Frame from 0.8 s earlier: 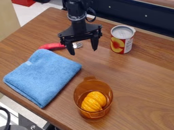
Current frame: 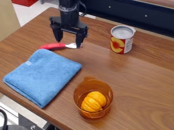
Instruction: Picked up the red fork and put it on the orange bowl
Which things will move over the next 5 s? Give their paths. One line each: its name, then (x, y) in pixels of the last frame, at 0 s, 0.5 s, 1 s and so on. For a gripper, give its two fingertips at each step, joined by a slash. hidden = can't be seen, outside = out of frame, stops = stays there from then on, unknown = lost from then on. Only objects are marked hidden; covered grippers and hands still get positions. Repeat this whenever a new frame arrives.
red-handled fork: (60, 46) (60, 46) (60, 46) (60, 47) (61, 46) (61, 40) (59, 39) (64, 45) (69, 58) (75, 71) (81, 83)
black robot gripper: (59, 42)/(78, 48) (58, 39)/(70, 48) (58, 40)/(65, 51) (60, 46)/(64, 53) (61, 46)/(63, 51) (61, 40)/(64, 44) (59, 39)/(62, 44) (65, 45)/(68, 49) (69, 58)/(73, 63) (76, 71)/(80, 77) (82, 83)/(87, 90)

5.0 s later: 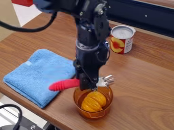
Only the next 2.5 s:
red-handled fork: (81, 83) (88, 87) (94, 89) stops
black robot gripper: (82, 83)/(87, 90) (88, 87)/(94, 94) (92, 89)/(98, 96) (88, 84)/(99, 100) (86, 75)/(100, 92) (84, 58)/(101, 70)

